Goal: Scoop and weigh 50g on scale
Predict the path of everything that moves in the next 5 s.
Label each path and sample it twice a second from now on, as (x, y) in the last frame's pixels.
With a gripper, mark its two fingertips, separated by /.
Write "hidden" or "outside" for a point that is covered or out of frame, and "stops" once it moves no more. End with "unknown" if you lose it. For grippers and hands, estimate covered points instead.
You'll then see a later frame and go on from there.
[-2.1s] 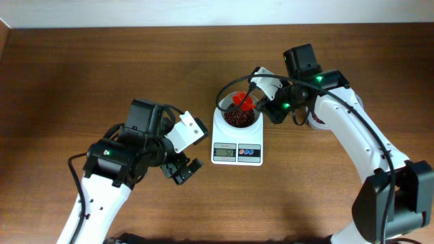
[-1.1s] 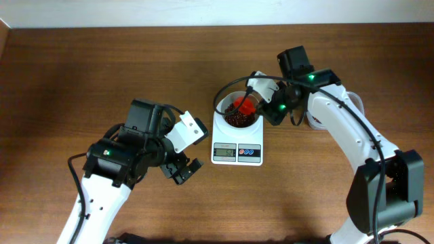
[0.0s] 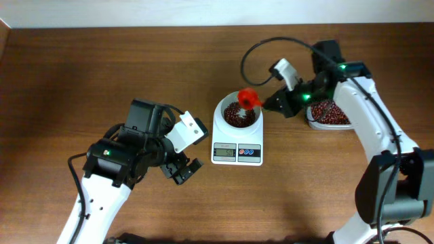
red measuring scoop: (256, 100) (273, 94) (327, 104) (363, 114) (376, 115) (343, 140) (308, 165) (311, 167) stops
robot's right gripper: (264, 105)/(264, 105) (268, 103)/(268, 103) (356, 113)/(356, 113) (361, 98)/(361, 98) (393, 111)/(393, 111) (313, 169)/(313, 169) (310, 173)/(315, 177) (319, 176)/(329, 185) (315, 141)/(328, 154) (315, 145)/(329, 159) (301, 151)/(326, 155)

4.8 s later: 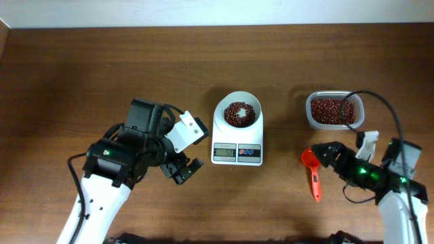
robot's right gripper: (313, 148)/(330, 161) (299, 164)/(329, 162) (297, 162)/(327, 157) (309, 149)/(343, 143) (307, 149)/(340, 145) (306, 150)/(341, 144) (306, 150)/(341, 144) (309, 149)/(346, 144) stops

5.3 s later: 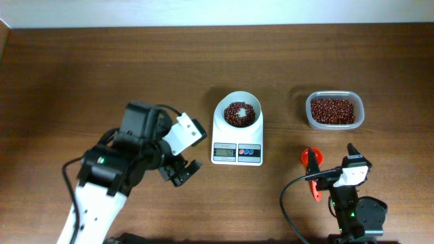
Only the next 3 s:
robot's left gripper: (179, 135)/(200, 165) (145, 152)/(179, 173) (130, 146)/(166, 153) (124, 149)/(160, 152) stops

